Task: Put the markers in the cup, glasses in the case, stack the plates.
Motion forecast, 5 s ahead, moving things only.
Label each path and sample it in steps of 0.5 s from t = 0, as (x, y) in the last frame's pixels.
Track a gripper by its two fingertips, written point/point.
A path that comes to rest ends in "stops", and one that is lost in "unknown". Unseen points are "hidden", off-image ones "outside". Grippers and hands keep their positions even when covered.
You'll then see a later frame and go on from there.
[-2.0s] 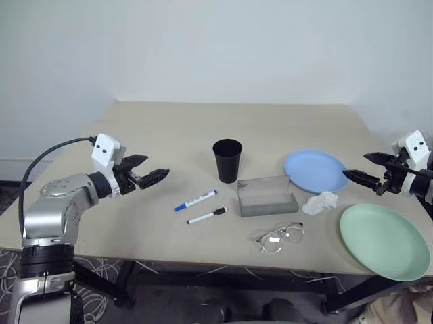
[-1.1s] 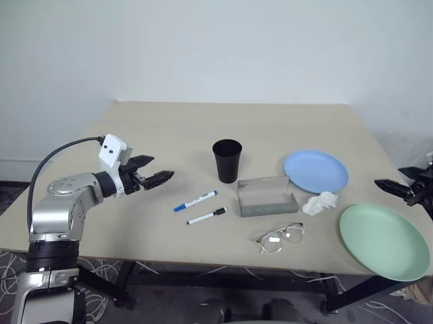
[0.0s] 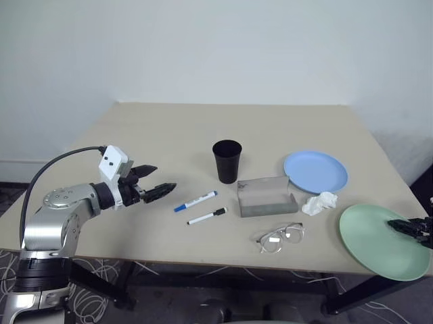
green plate: (384, 242) (373, 234) (372, 216) (354, 160) (302, 150) (310, 154) (308, 155) (305, 159) (304, 165) stops
crumpled white tissue: (319, 203) (318, 202) (317, 202) (317, 202) (319, 203) (311, 200) stops
gray glasses case: (267, 196) (267, 196) (264, 196) (264, 196) (267, 196) (259, 196) stops
black-capped marker: (207, 216) (207, 216) (205, 217) (205, 217) (205, 217) (200, 218) stops
blue-capped marker: (196, 201) (196, 201) (194, 202) (194, 202) (194, 202) (188, 204) stops
black cup: (227, 161) (227, 161) (225, 161) (225, 161) (225, 161) (218, 161) stops
left gripper: (158, 167)/(177, 184) (159, 167)/(178, 183) (158, 167)/(178, 183) (158, 165)/(177, 181) (158, 162)/(179, 178) stops
right gripper: (399, 228)/(388, 222) (398, 222)/(394, 219) (401, 206)/(397, 202) (385, 155)/(382, 151) (329, 144)/(326, 141) (332, 149)/(330, 147) (329, 150)/(327, 148) (325, 153)/(323, 151) (326, 162)/(323, 152) (332, 158)/(311, 165) (312, 184)/(295, 197)

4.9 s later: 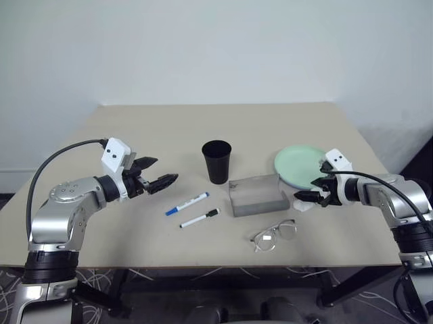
crumpled white tissue: (310, 199) (315, 200) (319, 198) (321, 194) (311, 163) (309, 163) (304, 169) (299, 174) stops
left gripper: (158, 159)/(179, 175) (157, 162)/(177, 178) (157, 162)/(177, 178) (157, 162)/(177, 178) (158, 160)/(179, 176) (159, 161)/(179, 176) (183, 165)/(202, 184) (227, 178)/(241, 202) (261, 193)/(270, 217) (273, 204)/(278, 228) (278, 215)/(281, 236)
right gripper: (311, 182)/(294, 195) (315, 192)/(301, 204) (316, 193)/(307, 201) (317, 193)/(312, 198) (307, 163)/(302, 166) (306, 161)/(301, 163) (332, 142)/(314, 158) (341, 138)/(328, 160) (339, 141)/(326, 162) (342, 144)/(329, 165) (345, 146)/(331, 167)

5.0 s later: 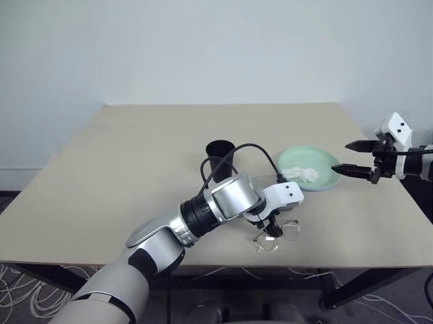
clear-framed glasses: (277, 236) (274, 230) (274, 230) (279, 194) (264, 184) (267, 192) (263, 198) (261, 201) stops
left gripper: (278, 215)/(281, 236) (275, 222)/(276, 225) (275, 221)/(276, 225) (273, 189)/(275, 193) (257, 178)/(259, 181) (261, 185)/(263, 189) (260, 191)/(261, 195) (260, 191)/(262, 198) (259, 175)/(264, 194) (257, 173)/(260, 184) (256, 173)/(258, 176)
right gripper: (345, 146)/(331, 167) (344, 144)/(330, 166) (344, 144)/(330, 165) (344, 142)/(329, 164) (341, 140)/(327, 161) (339, 140)/(325, 162) (338, 142)/(323, 164) (338, 142)/(323, 163) (337, 141)/(322, 163) (333, 141)/(319, 163) (329, 143)/(316, 165)

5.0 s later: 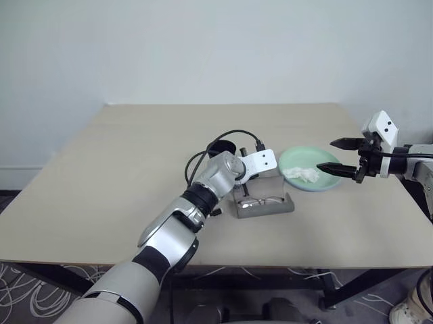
gray glasses case: (262, 197) (263, 202) (264, 205) stops
black-capped marker: (202, 217) (202, 217) (202, 217) (202, 217) (202, 217) (202, 217) (206, 221) (218, 220) (235, 135) (224, 120) (225, 135)
left gripper: (256, 173)/(258, 176) (257, 181)/(259, 185) (247, 181)/(250, 188) (199, 180)/(206, 203) (199, 196)/(203, 220) (200, 208)/(204, 233) (201, 219)/(203, 227) (211, 220)/(213, 224) (231, 140)/(234, 143) (223, 125)/(226, 128) (224, 139)/(227, 141)
right gripper: (329, 143)/(316, 165) (329, 143)/(315, 165) (326, 142)/(313, 164) (323, 141)/(310, 163) (322, 144)/(309, 166) (321, 147)/(308, 168) (320, 146)/(307, 168) (319, 146)/(307, 168) (319, 143)/(306, 165) stops

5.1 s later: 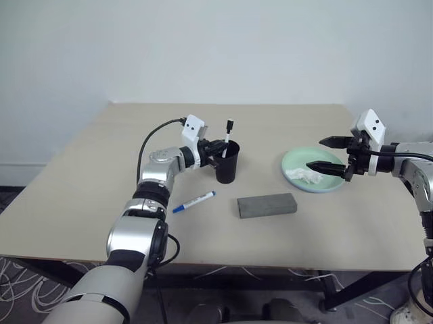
black-capped marker: (227, 138) (226, 146) (223, 160) hidden hidden hidden hidden hidden hidden hidden hidden
left gripper: (225, 142)/(228, 144) (224, 149)/(227, 153) (219, 145)/(229, 154) (217, 140)/(234, 153) (217, 138)/(235, 151) (214, 125)/(233, 136) (201, 153)/(212, 172) (197, 182)/(205, 202) (200, 183)/(206, 201) (201, 188)/(204, 203) (200, 191)/(203, 205)

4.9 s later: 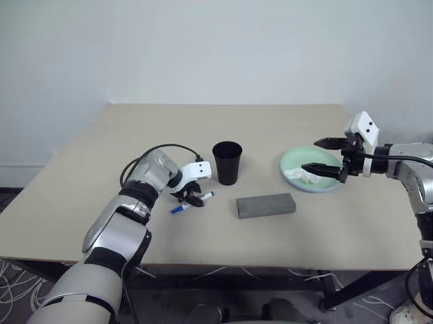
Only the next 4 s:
blue-capped marker: (193, 202) (194, 202) (223, 187) (246, 154) (236, 121) (230, 126) (232, 131) (233, 156) (231, 163)
left gripper: (200, 190)/(203, 205) (200, 198)/(202, 203) (229, 182)/(231, 187) (251, 145)/(255, 150) (239, 112)/(242, 115) (233, 117)/(236, 119) (233, 123)/(237, 125) (227, 122)/(244, 132) (206, 118)/(223, 135)

